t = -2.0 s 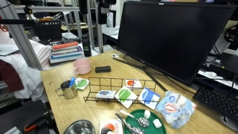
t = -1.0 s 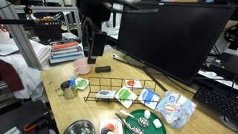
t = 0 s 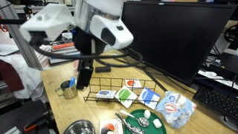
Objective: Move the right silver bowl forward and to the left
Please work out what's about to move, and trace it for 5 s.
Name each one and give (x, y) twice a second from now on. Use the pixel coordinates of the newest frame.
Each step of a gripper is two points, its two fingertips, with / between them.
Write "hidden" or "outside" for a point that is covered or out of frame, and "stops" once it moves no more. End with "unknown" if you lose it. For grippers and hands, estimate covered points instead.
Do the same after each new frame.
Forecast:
gripper: (81, 87)/(82, 67) (77, 104)/(81, 82) (75, 106)/(80, 84) (66, 117)/(75, 95) (64, 120)/(73, 98) (62, 125)/(73, 102) outside/(80, 112) (78, 132)/(87, 112) (85, 130)/(92, 111) (84, 132)/(91, 115) (86, 128)/(89, 121)

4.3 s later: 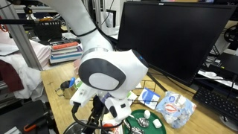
silver bowl with red base: (80, 133) (81, 133) (82, 133) (83, 132) (80, 126) (84, 110) (96, 78) (99, 71) (100, 69) (108, 58) (113, 50)
blue-handled scoop: hidden hidden hidden hidden (74, 128) (77, 108) (91, 74) (95, 67) (96, 64) (104, 53) (111, 47)
gripper: (85, 132)/(92, 112) (85, 130)/(90, 118) (87, 125)/(88, 123) (87, 125)/(88, 123) (81, 118)/(82, 115) (85, 97)/(86, 95) (93, 69)/(92, 68) (95, 65)/(94, 64) (95, 64)/(94, 63) (102, 50)/(100, 50) (106, 50)/(104, 50)

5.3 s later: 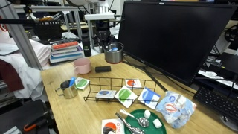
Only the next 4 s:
silver bowl with red base: (114, 53) (113, 54) (112, 59) (110, 65) (110, 70) (112, 72) (114, 74) (114, 75) (114, 76)
blue-handled scoop: (113, 49) (113, 51) (112, 56) (111, 62) (111, 67) (114, 70) (115, 71) (115, 73) (115, 74)
gripper: (106, 53)/(104, 53) (106, 53)/(104, 54) (101, 60)/(99, 60) (102, 66)/(101, 66) (103, 69)/(102, 69) (106, 72)/(104, 72) (107, 73)/(105, 73) (107, 75)/(105, 75) (110, 72)/(103, 72)

